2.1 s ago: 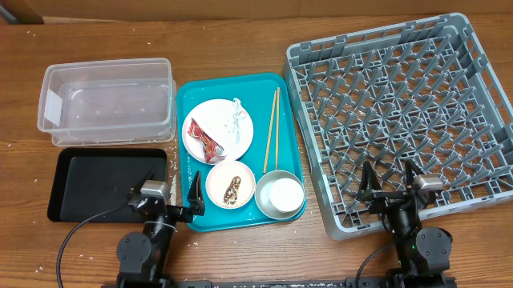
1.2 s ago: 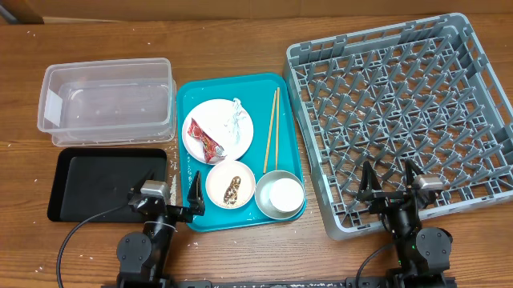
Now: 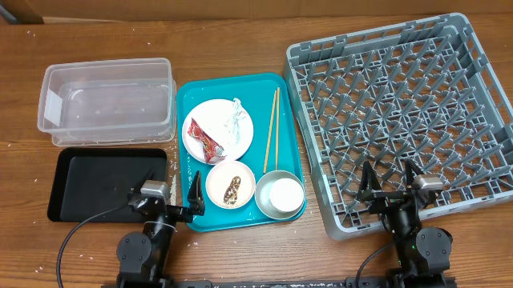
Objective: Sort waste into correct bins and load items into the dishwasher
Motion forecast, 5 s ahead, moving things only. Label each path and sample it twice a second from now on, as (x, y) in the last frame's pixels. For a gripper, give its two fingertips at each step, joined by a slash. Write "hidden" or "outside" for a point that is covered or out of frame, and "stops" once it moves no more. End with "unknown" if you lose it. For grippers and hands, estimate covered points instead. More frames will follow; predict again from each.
white cup: (286, 194) (286, 194) (286, 194) (286, 194) (286, 194) (286, 194) (290, 193) (285, 167) (270, 124) (275, 121) (297, 126)
robot's left gripper: (157, 168)/(198, 172) (157, 167)/(198, 172) (159, 166)/(199, 172) (179, 163)/(217, 181) (190, 124)/(226, 134) (228, 157)/(254, 154) (269, 178)/(292, 187) (270, 167)/(270, 167) (252, 115)/(252, 115) (266, 126)/(266, 125) (263, 132)/(270, 123)
robot's right gripper: (365, 161)/(407, 160) (365, 161)/(407, 160) (363, 162)/(404, 160) (345, 168)/(380, 154) (351, 135)/(390, 134) (337, 130)/(373, 135) (332, 134)/(367, 141) (332, 135)/(367, 142) (287, 129)/(309, 110) (257, 140)/(272, 114) (273, 134)/(284, 117)

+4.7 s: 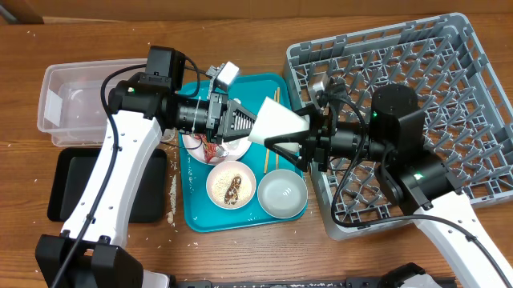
white cup: (278, 124) (310, 128) (370, 178) (356, 184) (347, 187) stops
pink bowl: (231, 185) (231, 185) (231, 185) (231, 185) (231, 184) (231, 183) (228, 182) (159, 174) (150, 175) (150, 166) (175, 162)
brown food scrap: (232, 190) (232, 190) (232, 190) (232, 190) (233, 190) (233, 187) (231, 186) (155, 178) (135, 202) stops
white rice: (229, 186) (229, 186) (229, 186) (229, 186) (229, 186) (230, 185) (228, 185) (155, 181) (139, 202) (141, 198) (142, 194)
robot's left gripper: (266, 126)/(266, 126) (241, 135)/(262, 122) (216, 134)/(245, 120) (218, 140)/(249, 128) (209, 164)/(246, 161) (236, 169)/(258, 164) (252, 178)/(252, 178) (178, 160)/(178, 160) (145, 158)/(145, 158) (149, 152)/(149, 152) (190, 155)/(190, 155)
robot's right gripper: (263, 134)/(274, 116) (300, 140)/(319, 131) (358, 188)/(388, 193) (340, 182)/(378, 189) (329, 146)/(366, 153) (326, 142)/(364, 150) stops

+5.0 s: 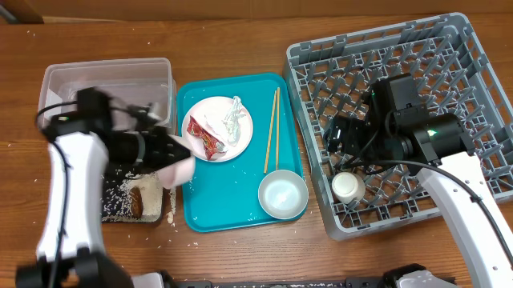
pink bowl: (175, 162) (230, 191) stops
crumpled white napkin: (231, 119) (231, 119) hidden hidden (154, 114) (149, 113) (148, 113) (149, 114) (148, 114) hidden (148, 114)
red foil wrapper: (206, 138) (206, 138) (206, 138) (206, 138) (206, 138) hidden hidden (123, 111) (119, 105) stops
robot's left gripper: (190, 155)/(190, 155) (245, 188)/(255, 187) (220, 114)/(249, 109) (207, 90)/(207, 90) (154, 93)/(188, 79) (197, 155)/(219, 148) (166, 93)/(166, 93) (137, 124)/(181, 110) (188, 105)/(241, 123) (158, 134)/(204, 148) (162, 165)/(204, 176)

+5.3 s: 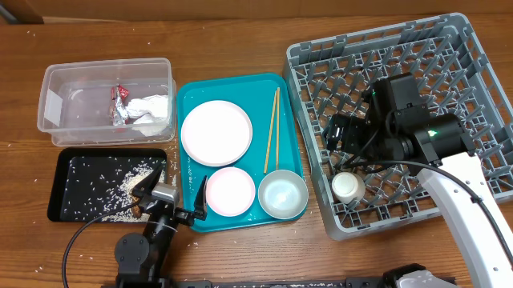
pink bowl: (230, 191) (230, 191) (230, 191) (236, 173) (280, 127) (438, 74) (427, 80) (416, 87) (406, 93) (393, 97) (378, 111)
robot's right gripper: (324, 140)/(365, 148) (279, 133)/(314, 132) (239, 176)/(255, 169) (248, 181)/(248, 181) (329, 104)/(329, 104) (448, 92)/(448, 92) (406, 97)/(406, 97) (422, 101)/(422, 101) (434, 97)/(434, 97) (404, 99)/(405, 99) (363, 126)/(379, 123)

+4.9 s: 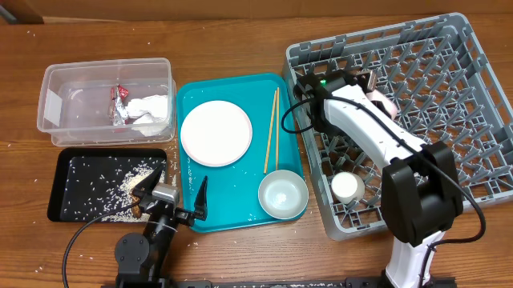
pink bowl: (379, 109) (373, 120) (370, 126) (370, 126) (370, 129) (370, 129) (370, 129) (370, 129) hidden (363, 124) (363, 124)
grey bowl: (283, 194) (282, 193) (279, 187) (267, 165) (450, 72) (446, 91) (441, 94) (433, 99) (411, 112) (407, 114) (407, 114)
wooden chopstick: (270, 132) (270, 132) (270, 130) (267, 122) (265, 120) (265, 120) (265, 120) (265, 120) (265, 120) (265, 120) (268, 96)
robot's right gripper: (379, 122)/(391, 119) (272, 162)/(292, 151) (279, 174)/(284, 167) (288, 154)/(288, 154) (463, 86)/(463, 86) (458, 107)/(459, 107) (471, 99)/(471, 99) (431, 111)/(441, 108) (292, 105)/(320, 103) (259, 119)/(278, 119) (273, 136)/(273, 136)

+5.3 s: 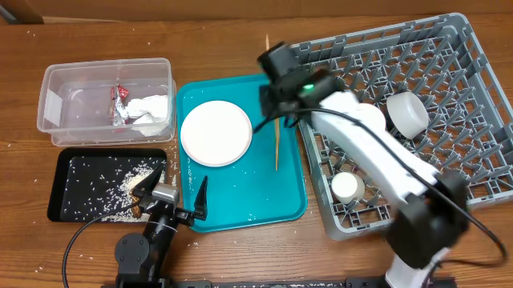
pale pink plate: (216, 134) (216, 134) (216, 134) (216, 134) (220, 132) (228, 129) (236, 126) (324, 64) (367, 41) (363, 49) (356, 50)
wooden chopstick: (270, 78) hidden hidden hidden (317, 106) hidden hidden hidden hidden hidden hidden
wooden chopstick: (277, 129) (277, 129) (277, 129) (295, 94) (308, 67) hidden hidden hidden hidden hidden hidden
robot's right gripper: (278, 101)/(278, 101) (309, 99)/(323, 94) (261, 119)/(283, 115) (279, 140)/(279, 140) (320, 104)/(330, 99) (242, 118)/(268, 115) (265, 143)/(265, 143) (369, 65)/(370, 65) (400, 67)/(400, 67) (387, 68)/(387, 68) (381, 70)/(387, 70)

